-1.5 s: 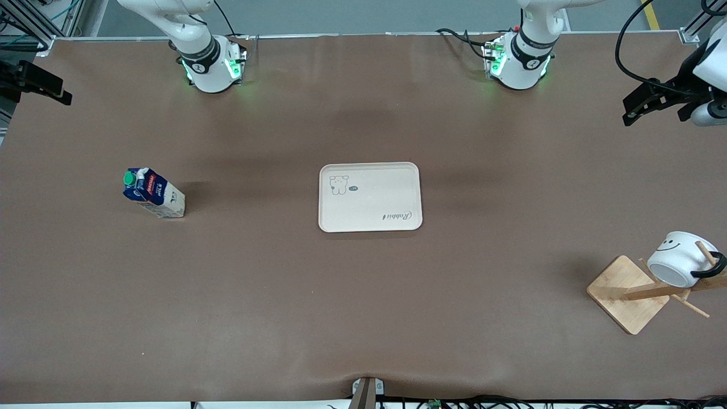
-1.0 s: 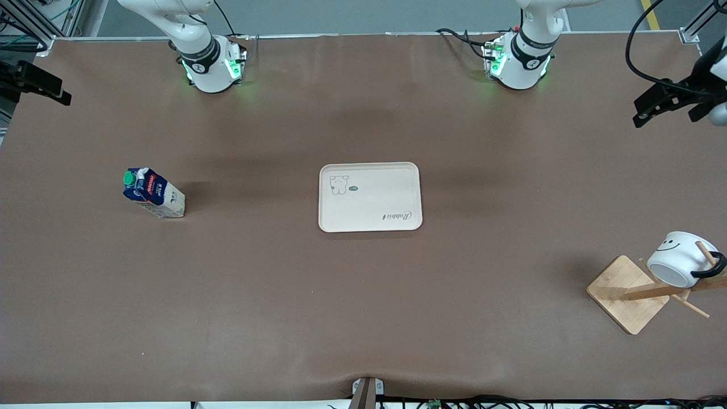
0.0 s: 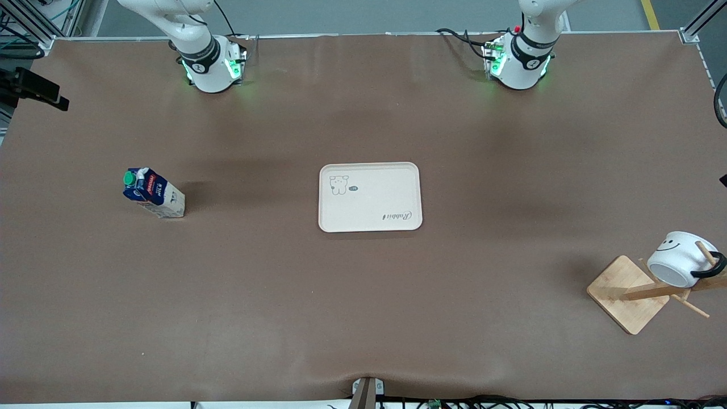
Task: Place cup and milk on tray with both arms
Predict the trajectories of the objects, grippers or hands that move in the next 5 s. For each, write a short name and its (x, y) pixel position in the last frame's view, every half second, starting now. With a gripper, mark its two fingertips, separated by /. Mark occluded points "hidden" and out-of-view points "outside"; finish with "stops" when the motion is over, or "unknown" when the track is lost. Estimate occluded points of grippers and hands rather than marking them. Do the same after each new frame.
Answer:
robot's left gripper: (725, 186)/outside (717, 218)/outside (698, 236)/outside (687, 243)/(713, 258) (686, 239)/(712, 253) (686, 228)/(708, 242) (687, 232)/(707, 244) (684, 239)/(702, 252) (684, 249)/(697, 258) (683, 252)/(686, 254) (680, 250)/(683, 251)
robot's right gripper: (20, 104)/(67, 106) (24, 109)/(71, 112) (24, 110)/(71, 112) (33, 124)/(78, 126) (50, 150)/(93, 154) (80, 171)/(118, 174) (89, 178)/(124, 180) (106, 180)/(139, 182) (113, 178)/(145, 178) (118, 183)/(150, 181) (126, 182)/(155, 179)

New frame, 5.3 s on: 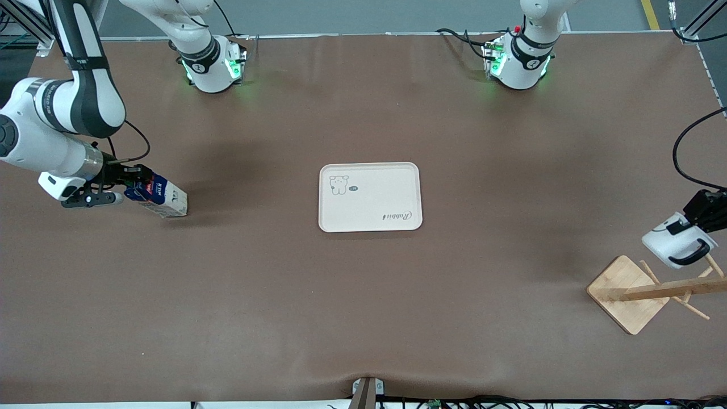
blue and white milk carton: (157, 193) (156, 194) (148, 198) (139, 199) (133, 199) (128, 200) (126, 199) (135, 194) (154, 188) (201, 180) (251, 182)
white smiley mug: (679, 241) (667, 226) (651, 219) (621, 215) (573, 205) (520, 195) (477, 187) hidden hidden hidden hidden
robot's left gripper: (670, 231)/(672, 233) (659, 217)/(660, 218) (646, 214)/(647, 214) (613, 213)/(615, 213) (567, 207)/(569, 206) (509, 198)/(511, 197) (456, 190)/(458, 189) (421, 186)/(423, 185) (395, 190)/(397, 188) (390, 193)/(391, 191) (389, 198)/(396, 190)
robot's right gripper: (131, 182)/(148, 180) (130, 183)/(147, 181) (121, 185)/(138, 182) (112, 185)/(130, 183) (103, 189)/(122, 186) (99, 190)/(118, 187) (94, 191)/(114, 186) (99, 184)/(120, 179) (126, 173)/(148, 170) (169, 165)/(191, 163) (229, 167)/(250, 167)

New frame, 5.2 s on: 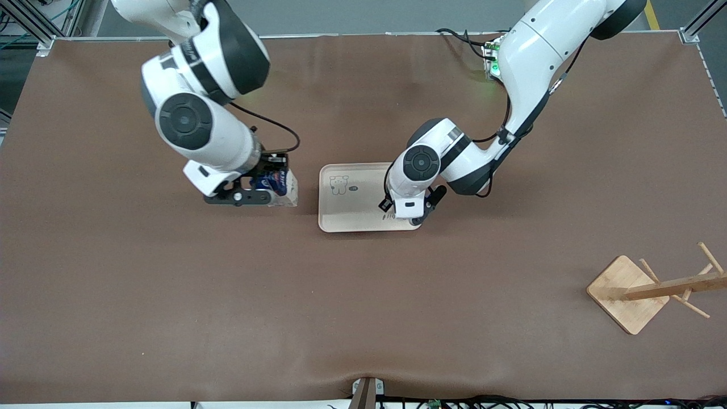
blue and white milk carton: (274, 185) (309, 184) (331, 183) hidden hidden hidden hidden hidden hidden (338, 182) (338, 182)
robot's left gripper: (386, 203)/(399, 187) (395, 206)/(416, 182) (448, 212)/(475, 188) (503, 203)/(537, 182) (561, 203)/(600, 187) (605, 188)/(649, 177) (628, 157)/(681, 149) (637, 138)/(690, 134) (614, 134)/(664, 133) stops
robot's right gripper: (257, 168)/(277, 168) (304, 169)/(323, 167) (316, 176)/(335, 174) (325, 176)/(343, 174) (328, 176)/(345, 174) (320, 178)/(352, 174) (319, 178)/(352, 174) (319, 179)/(352, 175) (314, 189)/(350, 184) (208, 190)/(250, 193) (93, 153)/(140, 161)

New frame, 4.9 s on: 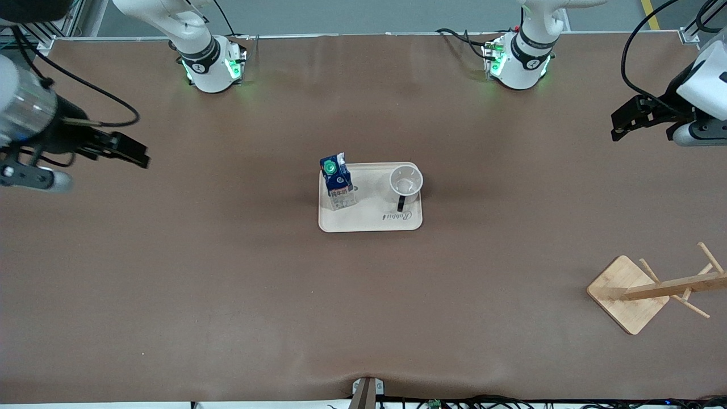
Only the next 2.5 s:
robot's left gripper: (615, 137)/(665, 136) (616, 141)/(665, 140) (619, 141)/(669, 140) (629, 142)/(679, 139) stops
robot's right gripper: (104, 157)/(150, 164) (14, 123)/(69, 127) (19, 117)/(68, 121) (20, 113)/(67, 115) stops

